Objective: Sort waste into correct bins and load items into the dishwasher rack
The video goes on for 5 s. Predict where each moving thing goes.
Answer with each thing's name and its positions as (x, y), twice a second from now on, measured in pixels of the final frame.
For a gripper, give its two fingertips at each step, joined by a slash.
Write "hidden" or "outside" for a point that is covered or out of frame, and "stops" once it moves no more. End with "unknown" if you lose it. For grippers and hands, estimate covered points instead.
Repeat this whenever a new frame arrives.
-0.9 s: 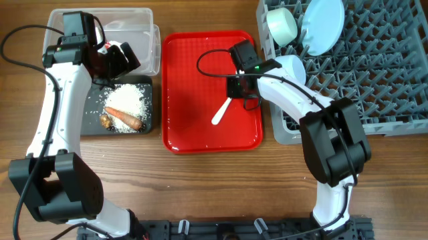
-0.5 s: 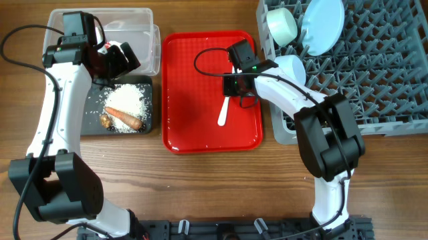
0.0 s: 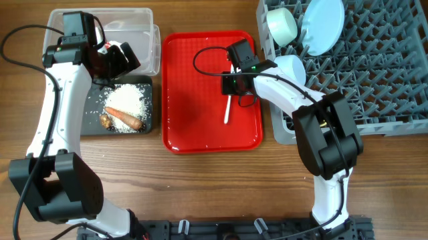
white plastic spoon: (229, 94) (276, 75) (344, 88) (343, 93) stops
robot's left gripper: (109, 79)/(137, 62) (109, 79)/(137, 62) (109, 79)/(137, 62) (109, 79)/(137, 62) (109, 79)/(137, 62) (109, 79)/(137, 62) (109, 79)/(137, 62) (109, 79)/(137, 62) (109, 79)/(137, 62) (101, 47)/(133, 35) (105, 94)/(139, 90)
robot's right gripper: (229, 87)/(230, 87) (284, 50)/(285, 50) (367, 76)/(367, 77) (347, 58)/(369, 85) (360, 72)/(399, 93) (353, 96)/(394, 108) (316, 118)/(352, 119) (310, 121)/(346, 121) stops

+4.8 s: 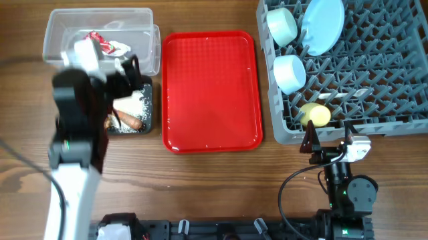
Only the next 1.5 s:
robot's left gripper: (100, 68)/(136, 61) (111, 121)/(144, 119) (112, 127)/(145, 126) (112, 127)/(145, 126)

